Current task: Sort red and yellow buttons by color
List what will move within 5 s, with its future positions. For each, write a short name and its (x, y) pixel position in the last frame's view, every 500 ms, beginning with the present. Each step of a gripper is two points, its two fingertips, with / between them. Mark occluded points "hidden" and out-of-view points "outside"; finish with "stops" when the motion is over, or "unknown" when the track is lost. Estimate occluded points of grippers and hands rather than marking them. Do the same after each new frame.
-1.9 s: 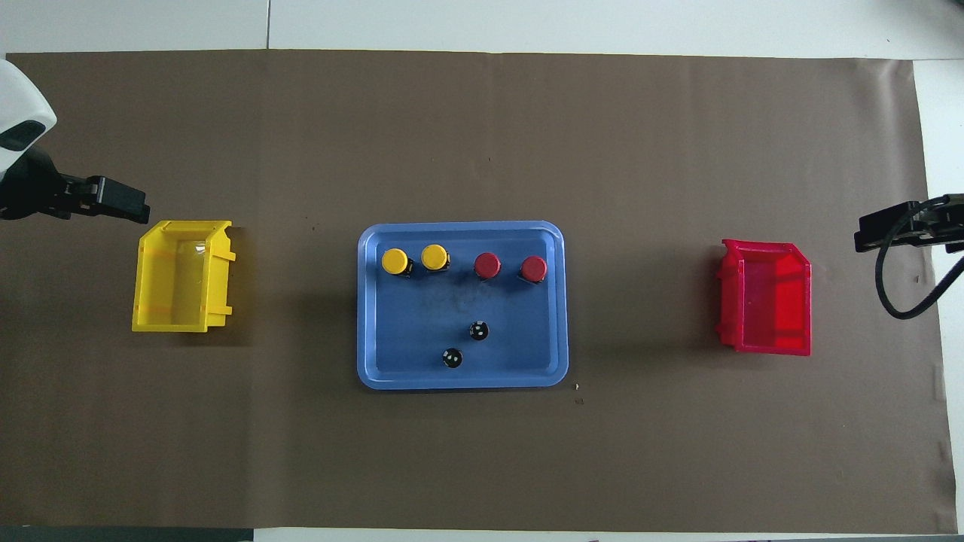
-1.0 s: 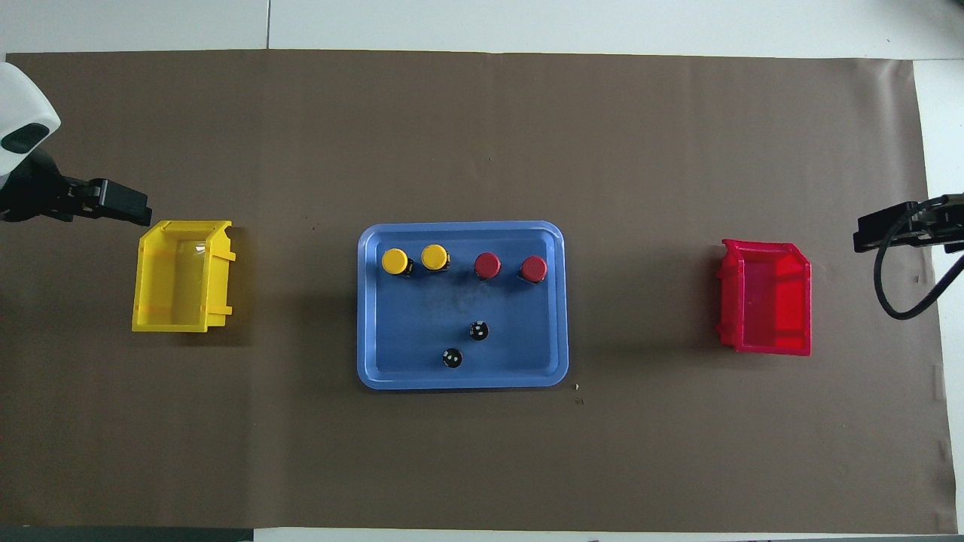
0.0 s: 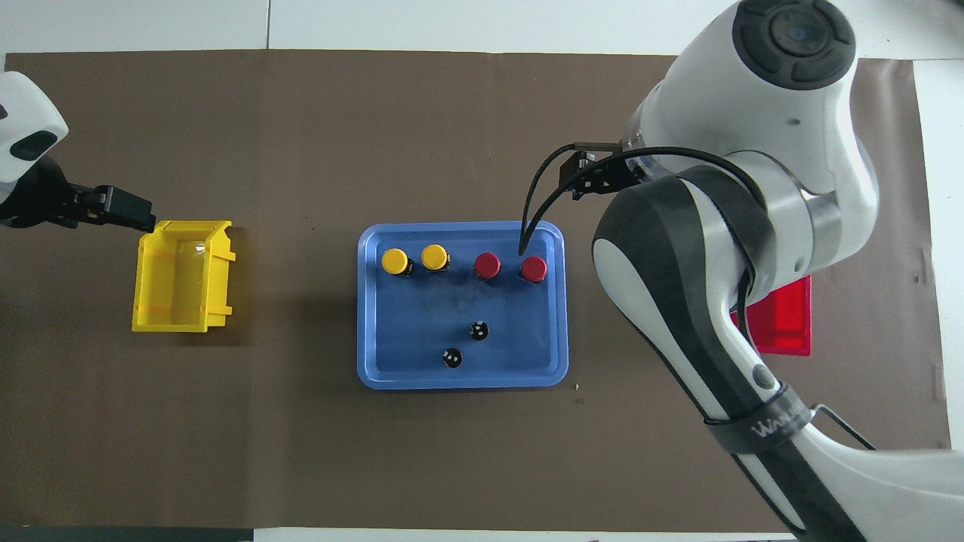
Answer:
red push button: (533, 269) hidden (533, 269) (533, 269) (533, 269) (534, 268) (572, 262) (732, 264) (797, 282) (788, 308) (778, 320)
robot's left gripper: (146, 222)/(73, 218) (141, 222)/(66, 217) (143, 233)/(69, 229) (146, 238)/(72, 233) (147, 239)/(73, 235) (147, 239)/(73, 234) (236, 244)/(162, 240) (392, 255)/(328, 249) (411, 245)/(355, 240) (417, 261)/(366, 257) (408, 265)/(377, 264)
robot's right gripper: (649, 197)/(579, 191) (576, 219)/(517, 215) (568, 243)/(518, 240) (559, 254)/(516, 253) (555, 261)/(515, 260) (548, 264)/(519, 263) (575, 243)/(549, 241) (776, 226)/(744, 227) (811, 272)/(784, 275) (804, 299)/(778, 303) (788, 309)/(763, 313)

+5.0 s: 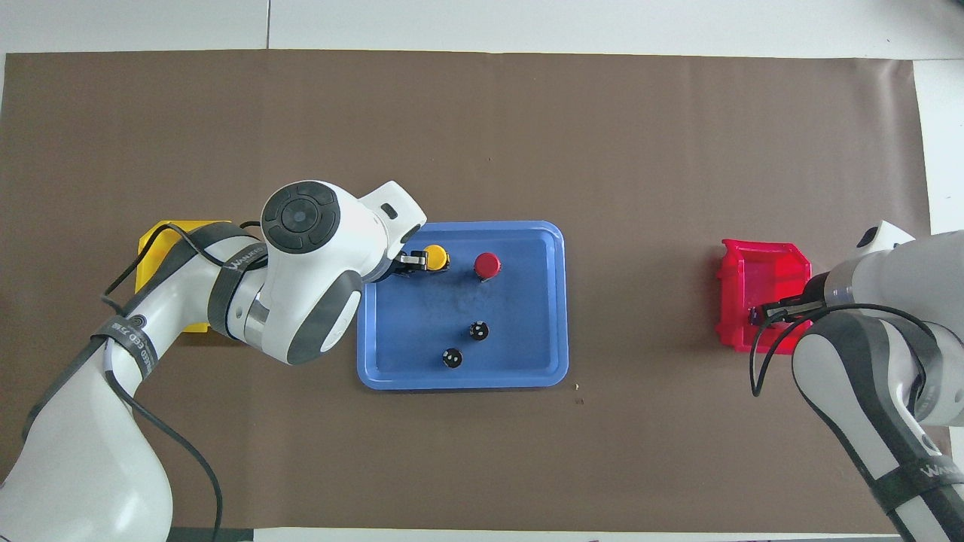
yellow push button: (396, 262) (397, 261) (366, 266) (175, 286) (157, 285) (168, 287) (176, 285) stops
robot's left gripper: (407, 265)/(379, 263) (406, 260)/(382, 259) (370, 269)/(341, 268) (140, 282)/(111, 279) (153, 285)/(124, 285) (157, 285)/(130, 289) (179, 280)/(155, 284) (183, 284)/(158, 287) (183, 285)/(155, 287) (185, 291)/(150, 293) (163, 283)/(120, 286)
robot's right gripper: (787, 308)/(762, 313) (777, 314)/(752, 319) (776, 317)/(752, 322) (781, 317)/(750, 323) (794, 313)/(762, 319) (750, 266)/(714, 271) (551, 230)/(516, 229) (505, 230)/(473, 230) (503, 252)/(470, 253) (505, 258)/(475, 259) (506, 257)/(482, 258)

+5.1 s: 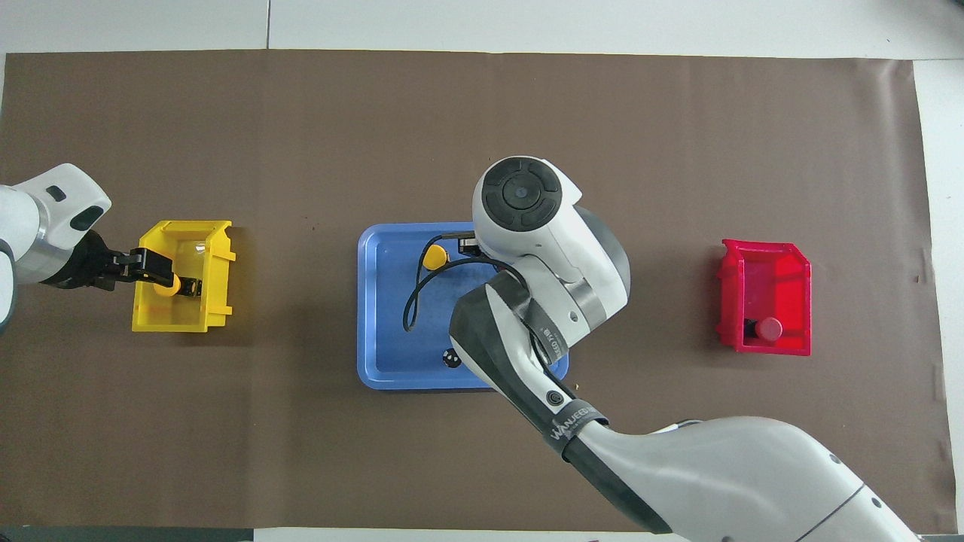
yellow push button: (435, 257) (435, 257) (435, 257) hidden (435, 257) (434, 257) (337, 249) (179, 234) (179, 241) (166, 245) (174, 252)
red push button: hidden hidden (791, 253) (776, 271) (771, 278) stops
robot's left gripper: (166, 277)/(112, 281) (340, 263)/(277, 269) (428, 260)/(369, 267) (465, 259)/(412, 266) (449, 253)/(408, 257) (444, 253)/(420, 256) (365, 237)/(337, 240) (179, 221)/(151, 223) (183, 230)/(156, 231) (166, 239)/(139, 240) (176, 245)/(150, 246)
robot's right gripper: (524, 249)/(499, 249) (714, 226)/(686, 227) (806, 239)/(779, 242) (788, 259)/(763, 262) (790, 269)/(765, 272) (783, 269)/(758, 272) (775, 270)/(749, 273) (785, 270)/(758, 274) (786, 270)/(756, 275) (793, 271)/(760, 276) (846, 240)/(800, 247)

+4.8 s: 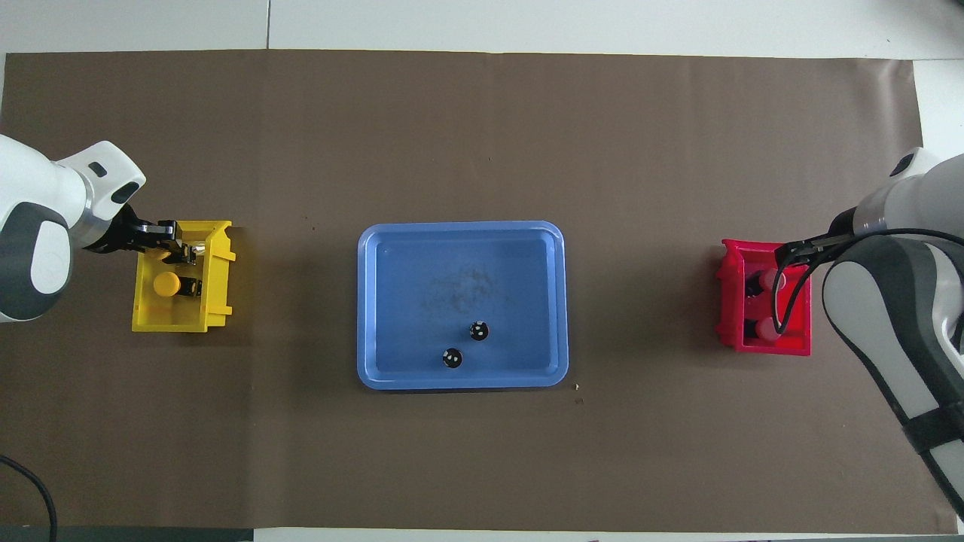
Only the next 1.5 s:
robot's left gripper: (173, 244)/(147, 245) (180, 246)/(153, 247) (186, 248)/(153, 249) (156, 237)/(112, 239)
robot's right gripper: (818, 254)/(782, 260) (916, 231)/(840, 242) (956, 246)/(875, 251) (962, 246)/(883, 250)

